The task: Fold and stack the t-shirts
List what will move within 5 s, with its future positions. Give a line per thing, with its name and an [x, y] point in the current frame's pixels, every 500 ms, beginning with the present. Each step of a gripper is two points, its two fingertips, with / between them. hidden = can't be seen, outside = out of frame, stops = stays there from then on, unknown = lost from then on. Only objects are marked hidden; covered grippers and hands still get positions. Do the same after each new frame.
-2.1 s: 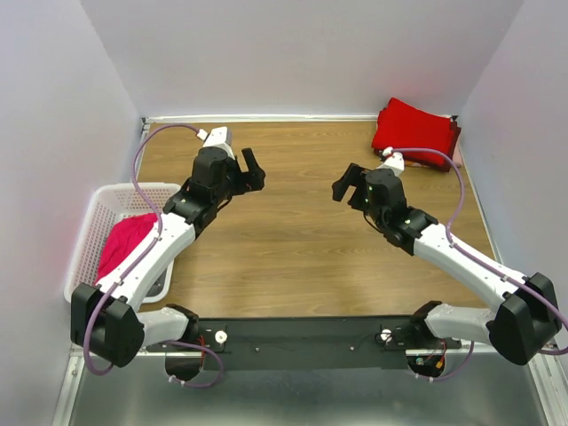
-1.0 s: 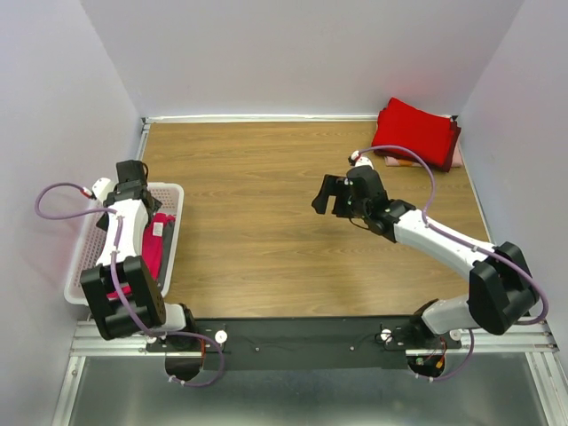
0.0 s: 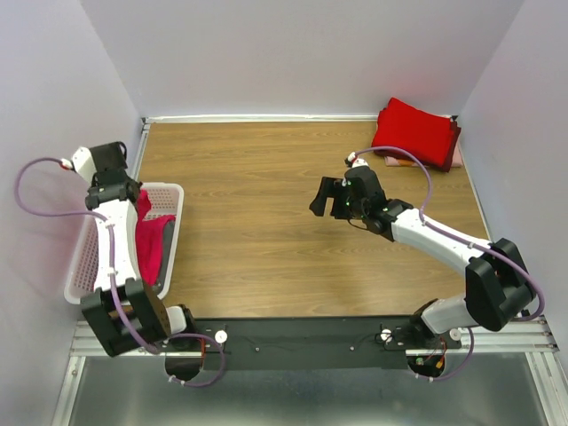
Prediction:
pink t-shirt: [139, 240] [168, 178] [231, 152] [273, 178] [288, 188] [293, 191] [298, 191] stops
robot's left gripper: [126, 193]/[126, 193] [143, 85]/[143, 85] [242, 51]/[242, 51] [344, 98]/[344, 98] [358, 127]/[358, 127] [293, 115]/[307, 112] [252, 149]/[265, 143] [244, 187]/[253, 182] [242, 191]/[251, 187] [242, 193]/[250, 189] [236, 193]/[244, 188]
robot's right gripper: [312, 206]/[336, 208] [312, 191]/[336, 193] [324, 172]/[350, 174] [332, 195]/[358, 197] [339, 219]/[363, 227] [335, 188]/[353, 194] [347, 201]/[360, 206] [360, 206]/[368, 210] [355, 211]/[366, 216] [351, 201]/[361, 207] [355, 201]/[355, 201]

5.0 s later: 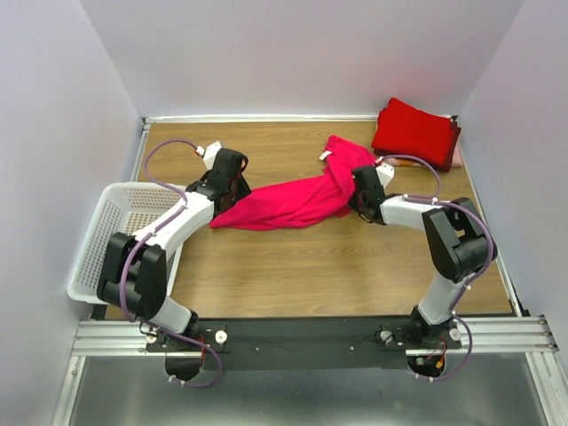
pink t-shirt: [302, 192] [304, 189] [309, 185] [313, 190] [314, 191] [311, 192] [310, 192] [311, 193] [309, 193] [305, 192] [300, 192]
robot's left gripper: [237, 193]/[245, 188] [233, 202]/[240, 198] [230, 208]/[243, 201] [236, 225]/[255, 217] [240, 227]/[254, 222] [247, 209]/[247, 209] [236, 208]/[250, 205] [242, 221]/[256, 220] [252, 216]/[252, 216] [244, 150]/[244, 150] [227, 158]/[245, 149]
robot's right gripper: [355, 201]/[355, 201] [372, 160]/[372, 160] [386, 146]/[386, 146] [386, 158]/[386, 158] [386, 162]/[386, 162] [387, 163]/[387, 163] [387, 167]/[387, 167] [386, 170]/[386, 170] [386, 171]/[386, 171] [388, 172]/[388, 172] [385, 191]/[385, 191]

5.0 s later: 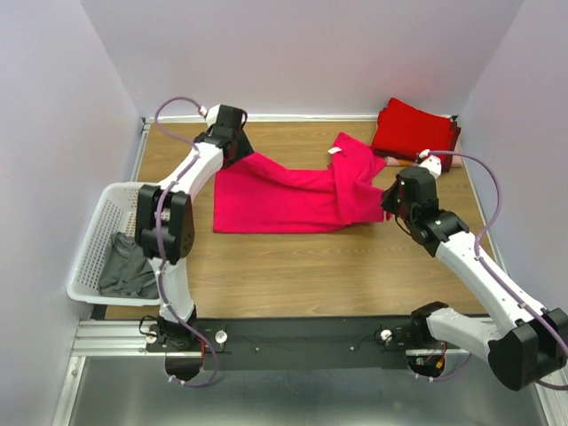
pink t-shirt: [300, 192] [299, 192] [299, 192] [298, 192] [298, 192] [298, 192] [298, 192] [298, 192] [302, 184] [312, 160] [320, 154]
robot's left gripper: [225, 162]/[244, 153] [217, 219]/[232, 206] [220, 224]/[228, 217] [219, 211]/[226, 206] [219, 212]/[225, 207] [217, 214]/[223, 209] [217, 216]/[219, 214] [217, 211]/[217, 211] [217, 188]/[217, 188] [171, 119]/[171, 119] [139, 80]/[139, 80]
robot's right gripper: [385, 193]/[385, 193] [382, 208]/[382, 208] [379, 211]/[379, 211] [382, 211]/[382, 211] [385, 212]/[385, 212] [385, 213]/[385, 213] [385, 215]/[385, 215] [385, 215]/[385, 215] [387, 198]/[387, 198] [433, 111]/[433, 111] [497, 24]/[497, 24]

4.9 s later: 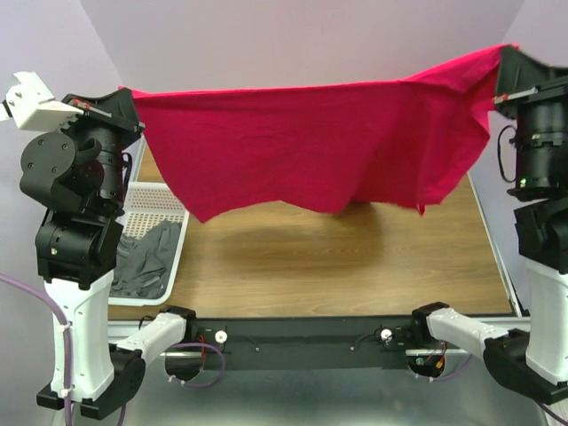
pink t-shirt: [319, 142] [308, 147] [299, 102] [309, 119] [301, 169] [299, 168] [297, 171] [297, 180] [297, 185] stops
robot's left gripper: [127, 87]/[127, 87] [191, 78]/[191, 78] [167, 9]/[167, 9] [208, 155]/[208, 155] [216, 195]/[216, 195] [195, 200]/[195, 200] [190, 203]/[190, 203] [190, 211]/[190, 211] [192, 214]/[192, 214] stops
robot's right gripper: [506, 45]/[506, 45] [386, 30]/[386, 30] outside [401, 157]/[401, 157] [386, 216]/[386, 216] [384, 220]/[384, 220] [384, 226]/[384, 226] [384, 242]/[384, 242] [385, 228]/[398, 239] [392, 207]/[401, 213] [395, 214]/[395, 214]

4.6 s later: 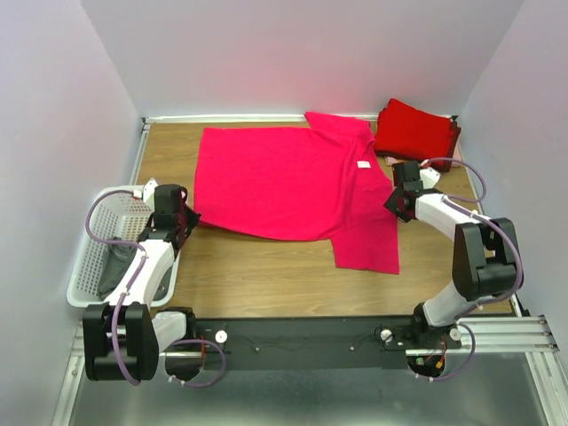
pink t-shirt: [297, 185] [300, 187] [302, 189] [302, 192] [302, 193] [302, 193] [302, 192] [301, 190] [300, 185] [300, 176] [300, 173]
robot's left gripper: [194, 214]/[194, 214] [195, 214]/[195, 214] [196, 217]/[196, 217] [200, 223]/[200, 223] [204, 221]/[204, 221] [206, 219]/[206, 219] [205, 218]/[205, 218] [201, 226]/[201, 226] [200, 218]/[200, 218] [199, 201]/[199, 201] [200, 195]/[200, 195]
robot's right gripper: [392, 207]/[400, 213] [399, 216]/[399, 216] [401, 225]/[412, 234] [393, 234]/[406, 248] [392, 264]/[404, 277] [392, 278]/[402, 289] [396, 276]/[396, 276] [402, 253]/[402, 253] [394, 216]/[394, 216] [391, 182]/[391, 182] [399, 171]/[399, 171]

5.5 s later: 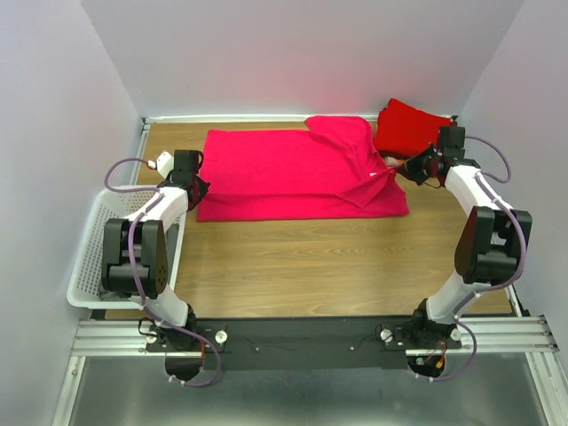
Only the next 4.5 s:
robot's left gripper: [201, 191]/[201, 191] [201, 191]/[201, 191] [197, 192]/[205, 182] [207, 187]/[221, 173] [225, 209]/[238, 198] [225, 214]/[237, 203] stops
robot's right gripper: [397, 170]/[397, 170] [395, 167]/[395, 167] [388, 161]/[392, 169] [374, 170]/[384, 181] [363, 203]/[369, 207] [360, 201]/[364, 205] [359, 200]/[359, 200] [348, 177]/[348, 177] [336, 168]/[336, 168] [329, 162]/[342, 167]

